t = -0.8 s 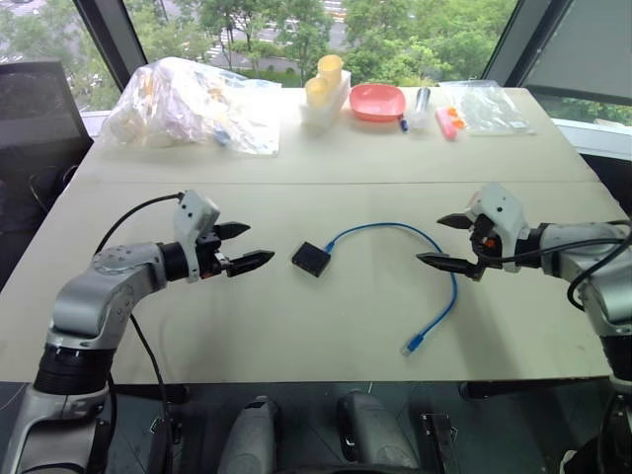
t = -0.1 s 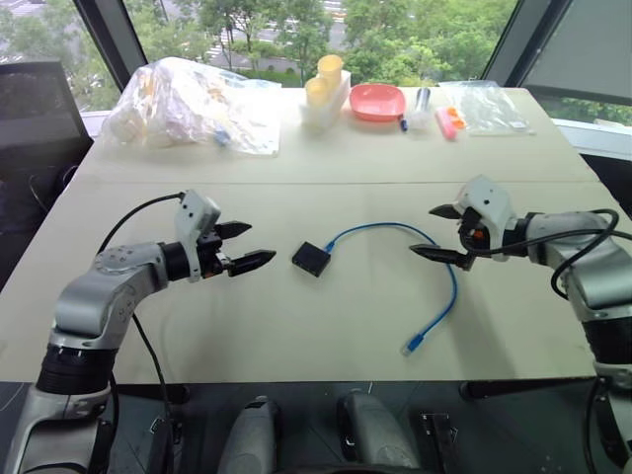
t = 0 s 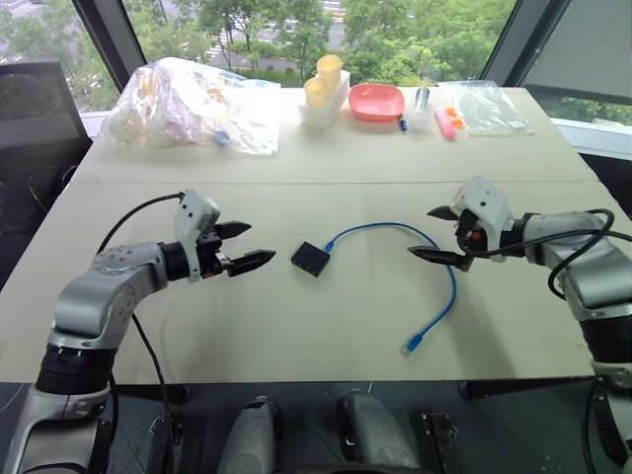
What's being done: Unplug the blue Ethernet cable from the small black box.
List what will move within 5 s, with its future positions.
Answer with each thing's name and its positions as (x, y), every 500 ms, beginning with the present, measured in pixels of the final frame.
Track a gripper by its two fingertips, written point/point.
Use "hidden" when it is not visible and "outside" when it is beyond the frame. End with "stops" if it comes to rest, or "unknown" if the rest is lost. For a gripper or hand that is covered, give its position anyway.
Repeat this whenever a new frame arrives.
small black box: (311, 259) (306, 259) (308, 257) (309, 256) (302, 257) (295, 258) (300, 234) (312, 194) (324, 154) (325, 159) (326, 160)
blue Ethernet cable: (407, 276) (402, 275) (406, 276) (409, 276) (401, 275) (394, 273) (395, 261) (399, 244) (403, 226) stops
left gripper: (252, 226)/(276, 253) (239, 223)/(261, 253) (235, 235)/(257, 264) (231, 244)/(255, 273) (232, 244)/(257, 272) (234, 244)/(259, 272) (249, 222)/(274, 247) (275, 188)/(296, 209) (300, 153)/(318, 172) (311, 157)/(329, 173) (325, 166)/(332, 171)
right gripper: (427, 213)/(408, 249) (357, 194)/(354, 237) (339, 198)/(349, 236) (322, 203)/(347, 240) (311, 223)/(332, 252) (300, 243)/(318, 263) (307, 228)/(316, 241) (320, 194)/(324, 204) (333, 160)/(332, 167) (333, 165)/(332, 172) (335, 166)/(333, 174)

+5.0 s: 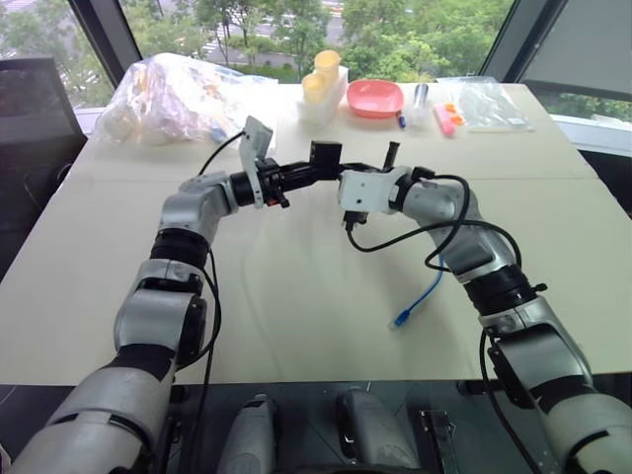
small black box: (326, 160) (321, 160) (292, 150) (319, 153) (325, 158) (323, 160) (322, 162) (325, 164) (321, 164) (325, 183) (303, 200)
blue Ethernet cable: (404, 228) (404, 230) (396, 233) (420, 254) (418, 260) (410, 264) (406, 264) (407, 264) (424, 265) (432, 284) (431, 296)
left gripper: (325, 166)/(332, 171) (320, 166)/(326, 171) (286, 159)/(290, 163) (313, 163)/(317, 167) (317, 167)/(321, 171) (315, 170)/(319, 174) (315, 172)/(319, 177) (317, 173)/(321, 178) (316, 171)/(320, 176) (321, 189)/(325, 193) (302, 204)/(309, 208)
right gripper: (335, 166)/(333, 174) (335, 172)/(331, 212) (407, 139)/(385, 173) (371, 152)/(359, 183) (355, 161)/(348, 183) (344, 169)/(340, 177) (342, 173)/(339, 178) (344, 175)/(341, 180) (377, 180)/(373, 185) (383, 206)/(378, 209) (392, 208)/(370, 214)

